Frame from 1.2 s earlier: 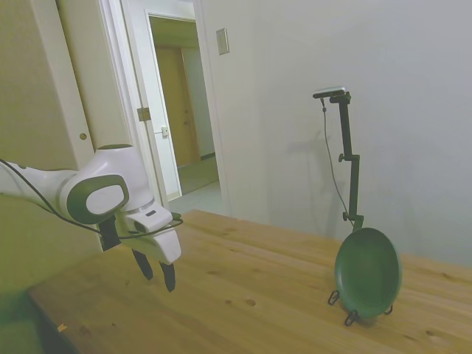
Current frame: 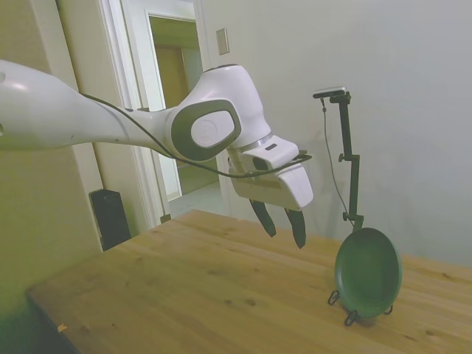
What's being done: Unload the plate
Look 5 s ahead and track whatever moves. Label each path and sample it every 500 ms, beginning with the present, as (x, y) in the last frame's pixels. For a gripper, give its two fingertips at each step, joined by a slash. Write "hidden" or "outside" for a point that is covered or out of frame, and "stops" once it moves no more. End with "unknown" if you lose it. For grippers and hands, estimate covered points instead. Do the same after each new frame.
green plate: (368, 273) (368, 273) (368, 273) (368, 273) (368, 273) (368, 273) (368, 273) (368, 273) (370, 270) (366, 255) (319, 212)
gripper: (303, 248)/(277, 237) (345, 241)/(307, 230) (415, 210)/(370, 213) (422, 219)/(380, 226) (414, 236)/(374, 242) (424, 242)/(383, 250) (426, 247)/(385, 255) (417, 253)/(388, 258) (410, 261)/(395, 263) (399, 250)/(399, 250) (356, 199)/(356, 199)

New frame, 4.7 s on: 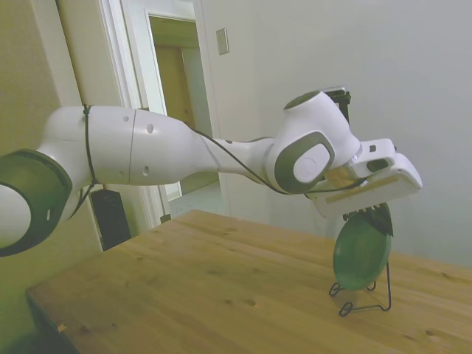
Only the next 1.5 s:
green plate: (362, 247) (290, 189) (276, 220) (262, 252)
gripper: (392, 235)/(392, 235) (316, 181)/(316, 181) (260, 214)/(260, 214) (273, 262)/(273, 262)

